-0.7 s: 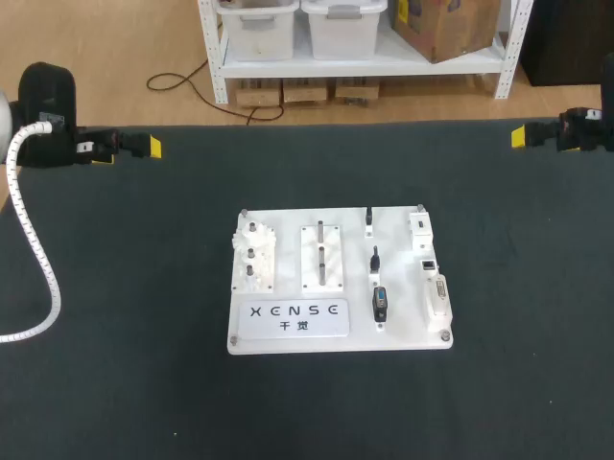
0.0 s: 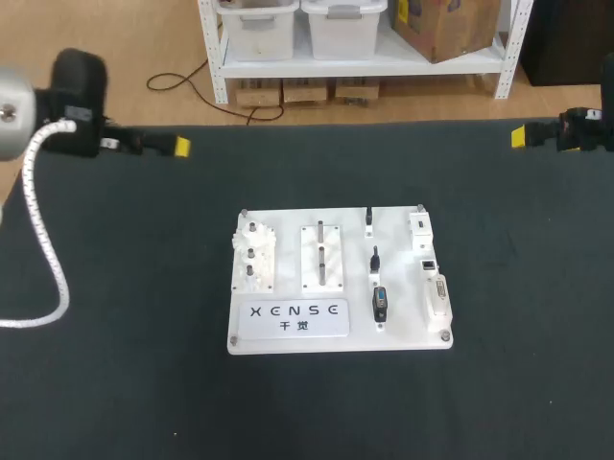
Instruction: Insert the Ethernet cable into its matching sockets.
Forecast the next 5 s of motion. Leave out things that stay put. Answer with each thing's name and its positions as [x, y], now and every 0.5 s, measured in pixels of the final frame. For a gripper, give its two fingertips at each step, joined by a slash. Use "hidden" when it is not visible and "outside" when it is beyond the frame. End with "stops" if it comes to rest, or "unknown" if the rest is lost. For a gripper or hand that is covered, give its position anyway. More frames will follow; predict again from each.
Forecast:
robot's left gripper: [140, 142]/[183, 149] [226, 159]/[255, 193] [287, 190]/[291, 242] [293, 218]/[303, 268] [293, 237]/[299, 287] stops
robot's right gripper: [516, 142]/[558, 145] [516, 142]/[558, 145] [516, 142]/[558, 145] [516, 142]/[558, 145] [516, 142]/[558, 145] [516, 142]/[558, 145] [492, 147]/[534, 146] [411, 179]/[461, 175] [366, 228]/[422, 220] [356, 255]/[414, 246] [354, 265]/[403, 257]

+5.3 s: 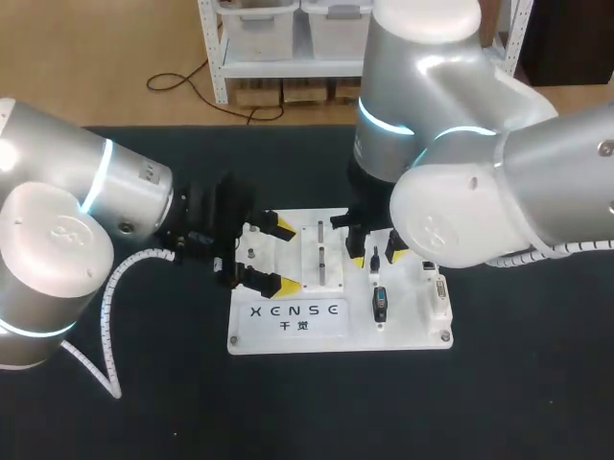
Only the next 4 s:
black Ethernet plug: [375, 261] [378, 259] [399, 244] [425, 239] [430, 247] [431, 249] [432, 252] stops
robot's right gripper: [363, 264]/[391, 259] [373, 262]/[381, 260] [392, 247]/[401, 245] [422, 241]/[430, 239] [426, 249]/[435, 247] [428, 251]/[436, 249] [428, 253]/[437, 251] stops

